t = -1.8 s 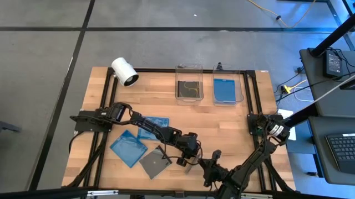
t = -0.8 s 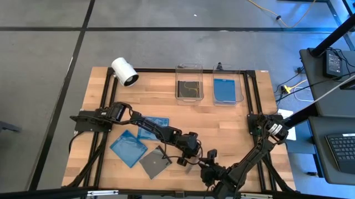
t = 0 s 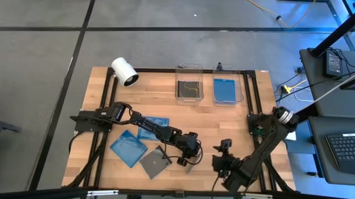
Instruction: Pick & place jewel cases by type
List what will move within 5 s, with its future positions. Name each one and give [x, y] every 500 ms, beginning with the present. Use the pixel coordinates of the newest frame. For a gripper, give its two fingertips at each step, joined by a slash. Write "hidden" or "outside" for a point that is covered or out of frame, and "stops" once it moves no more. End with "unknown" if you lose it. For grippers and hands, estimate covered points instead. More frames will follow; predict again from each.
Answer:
robot's left gripper: [197, 153]/[196, 156] [197, 153]/[196, 156] [197, 153]/[196, 156] [197, 153]/[196, 156] [197, 153]/[196, 156] [197, 153]/[196, 156] [197, 151]/[196, 155] [197, 151]/[196, 155] [197, 151]/[196, 155] [196, 151]/[195, 154] [187, 142]/[186, 145]
robot's right gripper: [213, 154]/[214, 146] [214, 154]/[213, 145] [211, 149]/[209, 141] [210, 148]/[208, 139] [205, 154]/[202, 146] [205, 156]/[200, 148] [203, 156]/[199, 148] [202, 154]/[200, 151] stops

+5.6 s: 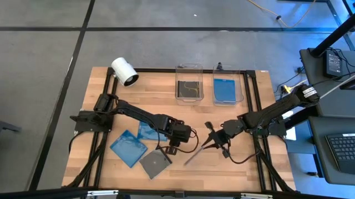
black CD jewel case: [194, 156] [192, 138] [191, 140] stops
robot's left gripper: [181, 140]/[180, 144] [170, 143]/[169, 146] [166, 134]/[166, 137] [179, 136]/[178, 139] [170, 137]/[170, 141] [173, 143]/[172, 146] [175, 143]/[175, 146] [176, 140]/[176, 149] stops
robot's right gripper: [203, 148]/[202, 146] [202, 132]/[201, 130] [201, 125]/[201, 125] [202, 130]/[202, 130] [205, 136]/[205, 132] [205, 135]/[205, 130] [204, 134]/[204, 129] [204, 134]/[204, 129] [205, 136]/[204, 131] stops

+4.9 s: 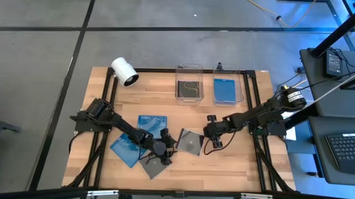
robot's left gripper: [175, 142]/[175, 151] [175, 141]/[176, 148] [176, 140]/[176, 145] [178, 139]/[178, 145] [181, 140]/[181, 146] [184, 140]/[184, 145] [185, 139]/[184, 144] [185, 139]/[184, 144] [186, 136]/[185, 140] [186, 137]/[185, 140] [186, 142]/[185, 143]
robot's right gripper: [206, 136]/[205, 132] [204, 138]/[203, 134] [204, 139]/[203, 135] [204, 139]/[203, 135] [204, 139]/[203, 135] [202, 139]/[202, 135] [202, 139]/[201, 135] [201, 140]/[201, 136] stops

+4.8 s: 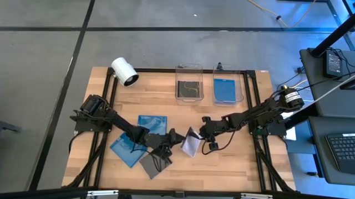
black CD jewel case: [191, 142] [191, 144] [191, 145] [190, 139] [187, 122] [187, 97] [183, 83] [187, 83] [191, 84] stops
robot's left gripper: [186, 138]/[185, 140] [186, 143]/[184, 144] [183, 146]/[182, 146] [182, 147]/[182, 147] [179, 127]/[179, 128] [180, 102]/[180, 103] [176, 86]/[176, 87] [179, 83]/[179, 84] [182, 84]/[182, 86] stops
robot's right gripper: [200, 139]/[199, 135] [199, 140]/[198, 136] [199, 139]/[198, 135] [198, 137]/[197, 133] [203, 112]/[204, 108] [205, 111]/[207, 107] [212, 105]/[214, 101] [212, 104]/[214, 100] [212, 104]/[214, 100] [210, 105]/[212, 101] [207, 108]/[209, 104]

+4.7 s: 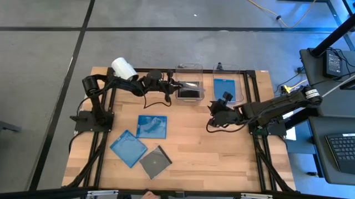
robot's left gripper: [183, 85]/[183, 87] [183, 85]/[183, 87] [183, 82]/[183, 86] [181, 83]/[181, 87] [177, 82]/[176, 86] [176, 85]/[175, 89] [165, 109]/[163, 114] [157, 126]/[157, 130] [144, 128]/[145, 132] [132, 124]/[134, 127] [137, 123]/[140, 126]
robot's right gripper: [208, 106]/[210, 102] [207, 109]/[208, 105] [207, 109]/[208, 105] [207, 109]/[208, 105] [207, 109]/[208, 105] [206, 109]/[208, 105] [202, 113]/[204, 109] [197, 120]/[198, 115] [196, 127]/[196, 122] stops

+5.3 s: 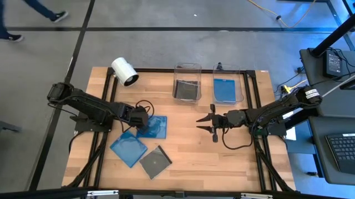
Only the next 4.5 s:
blue disc case: [152, 127] [152, 127] [152, 127] [157, 128] [161, 129] [162, 129] stops
robot's left gripper: [141, 123]/[144, 126] [139, 123]/[143, 125] [137, 124]/[141, 126] [151, 120]/[152, 123] [162, 116]/[162, 117] [160, 128]/[160, 128] [158, 131]/[158, 134] [150, 134]/[154, 138] [150, 130]/[150, 136] [155, 125]/[153, 131]
robot's right gripper: [196, 126]/[196, 122] [196, 126]/[196, 122] [196, 126]/[196, 122] [196, 126]/[196, 122] [193, 129]/[194, 124] [183, 128]/[183, 124] [177, 128]/[177, 124] [175, 125]/[175, 121] stops

